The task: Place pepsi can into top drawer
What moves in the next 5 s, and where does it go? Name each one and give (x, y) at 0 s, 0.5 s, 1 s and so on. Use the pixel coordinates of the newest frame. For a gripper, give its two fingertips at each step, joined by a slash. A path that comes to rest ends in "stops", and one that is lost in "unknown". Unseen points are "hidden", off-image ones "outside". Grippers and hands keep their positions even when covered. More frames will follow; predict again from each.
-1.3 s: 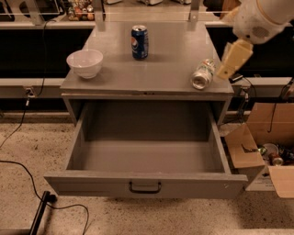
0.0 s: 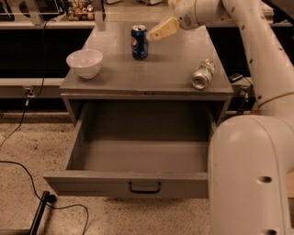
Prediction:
blue pepsi can: (139, 43) (139, 43) (139, 43) (139, 43) (139, 43) (140, 42) (140, 40) (144, 36) (146, 40) (140, 45) (130, 54)
robot gripper: (148, 37)/(169, 2) (136, 34)/(157, 5) (127, 40)/(147, 15) (124, 43)/(140, 22) (130, 36)/(136, 27) (133, 35)/(138, 26) (132, 35)/(137, 25) (136, 32)/(140, 19) (139, 36)/(143, 21) (134, 40)/(137, 26) (124, 48)/(126, 34)

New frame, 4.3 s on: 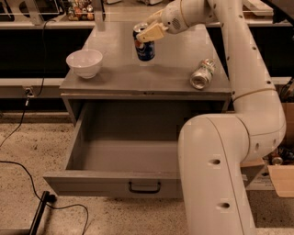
blue pepsi can: (144, 42) (133, 51) (123, 61) (130, 61) (141, 62) (139, 74) (137, 86) (137, 117) (139, 137) (142, 152) (142, 156)
robot gripper: (137, 38)/(142, 23) (127, 45)/(130, 32) (119, 54)/(119, 40) (126, 55)/(126, 37) (137, 60)/(137, 35) (136, 73)/(137, 49) (135, 87)/(137, 63) (135, 122)/(136, 98) (137, 142)/(137, 120) (140, 155)/(139, 134) (140, 159)/(140, 138)

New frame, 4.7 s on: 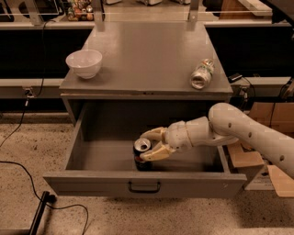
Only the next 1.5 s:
robot gripper: (141, 157)/(141, 136) (140, 160)/(139, 138) (146, 172)/(144, 125) (146, 173)/(143, 125)

